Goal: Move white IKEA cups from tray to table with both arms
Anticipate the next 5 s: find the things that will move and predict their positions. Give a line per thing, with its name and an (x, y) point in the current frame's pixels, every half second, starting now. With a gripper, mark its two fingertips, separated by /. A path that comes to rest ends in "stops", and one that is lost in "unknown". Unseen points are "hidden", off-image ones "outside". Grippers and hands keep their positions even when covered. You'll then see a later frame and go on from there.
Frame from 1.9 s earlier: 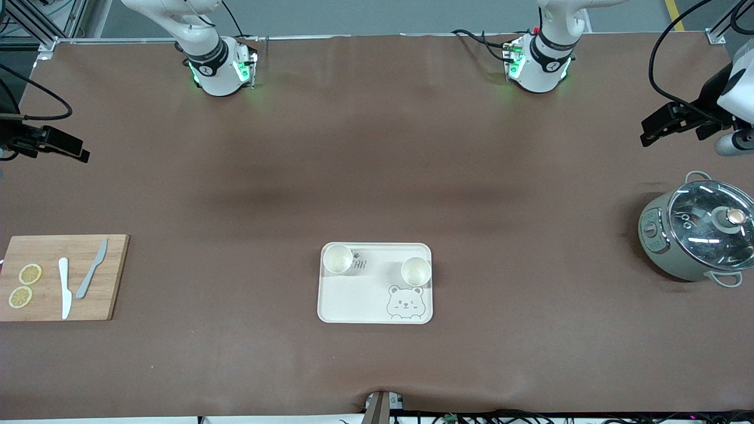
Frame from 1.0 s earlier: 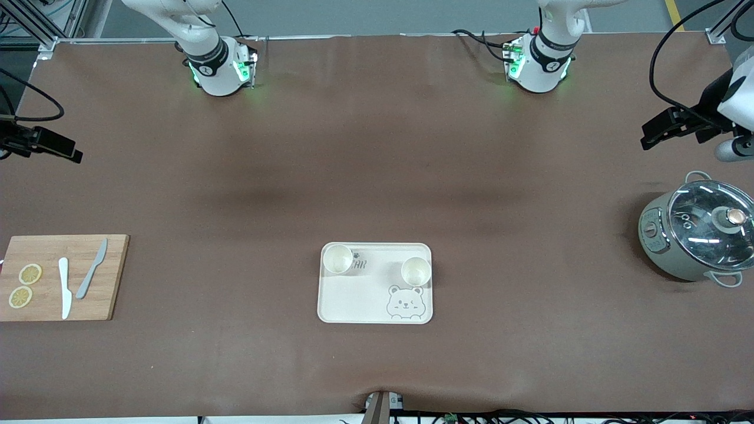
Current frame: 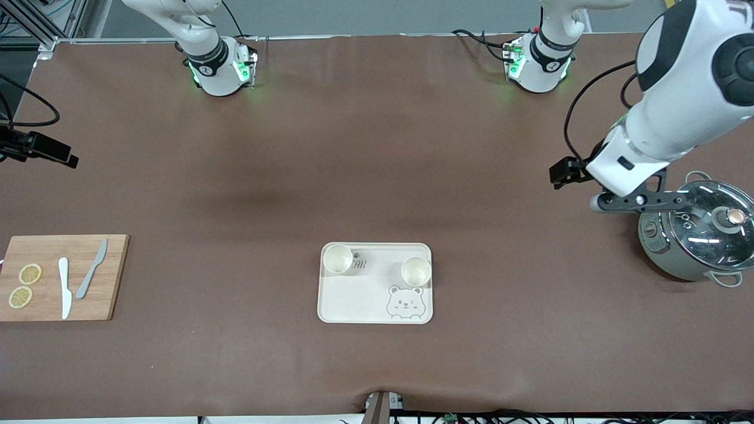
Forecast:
white cup: (416, 272) (416, 272) (416, 272) (416, 272) (416, 272) (416, 272) (412, 269) (418, 278) (441, 279) (484, 275) (519, 254)
robot's left gripper: (556, 186)/(601, 186) (504, 219)/(545, 214) (471, 248)/(507, 240) (434, 264)/(467, 254) (426, 269)/(450, 262) (418, 270)/(438, 264) (419, 266)/(422, 265) (427, 273)/(428, 273) (451, 276)/(452, 276) (496, 274)/(497, 274) (538, 250)/(539, 249)
robot's right gripper: (30, 158)/(76, 164) (30, 158)/(76, 164) (31, 159)/(77, 164) (31, 159)/(77, 164) (32, 160)/(77, 165) (36, 164)/(81, 170) (53, 185)/(95, 192) (63, 216)/(101, 223) (114, 235)/(147, 242) (204, 255)/(238, 260) (256, 254)/(288, 261)

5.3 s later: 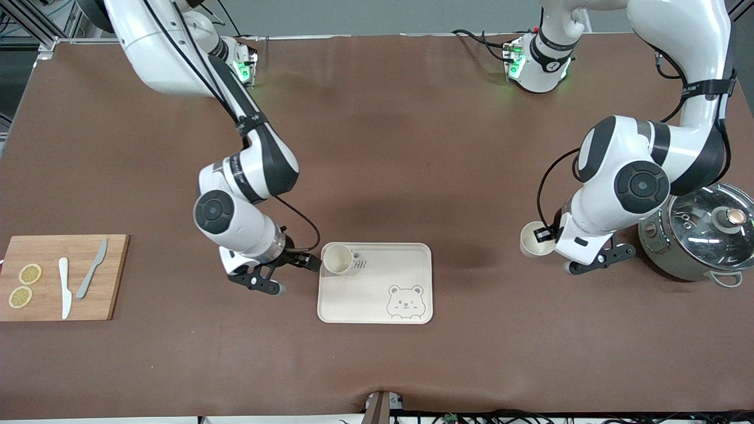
white cup: (339, 259) (339, 259) (336, 259) (323, 259) (292, 252) (249, 240) (199, 227) (179, 212) (180, 210) stops
robot's left gripper: (550, 237)/(550, 236) (549, 236)/(550, 235) (556, 231)/(556, 231) (559, 234)/(559, 233) (550, 244)/(569, 235) (568, 255)/(598, 239) (591, 251)/(626, 236) (631, 223)/(673, 209) (665, 209)/(714, 200) (673, 162)/(727, 155) (654, 137)/(705, 133)
robot's right gripper: (283, 259)/(314, 267) (303, 254)/(332, 265) (321, 256)/(332, 261) (312, 260)/(312, 260) (295, 250)/(296, 250) (226, 236)/(226, 236) (173, 230)/(173, 230) (158, 212)/(158, 212) (163, 209)/(164, 209) (163, 210)/(169, 210) (152, 203)/(179, 202)

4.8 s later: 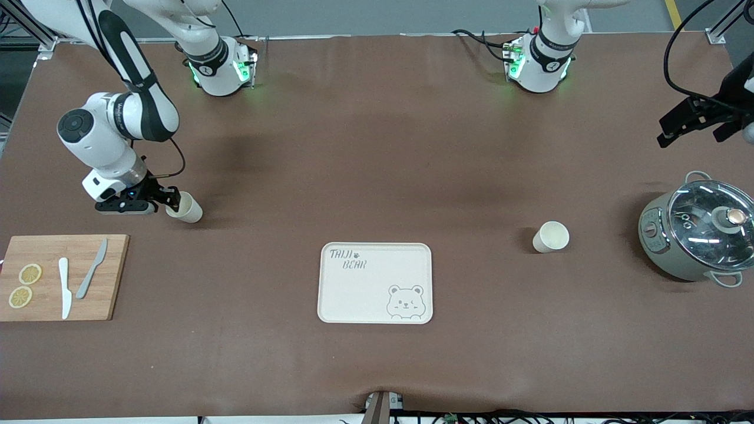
robot's left gripper: (661, 144)/(712, 139) (647, 132)/(698, 128) (646, 132)/(697, 128) (645, 132)/(695, 128) (644, 132)/(695, 128) (645, 130)/(695, 127) (643, 127)/(694, 123) (632, 121)/(683, 119) (639, 120)/(691, 117) stops
robot's right gripper: (156, 210)/(175, 209) (128, 195)/(161, 194) (92, 235)/(131, 233) (90, 231)/(134, 230) (52, 185)/(100, 188) (54, 169)/(99, 172) (45, 159)/(92, 163) stops

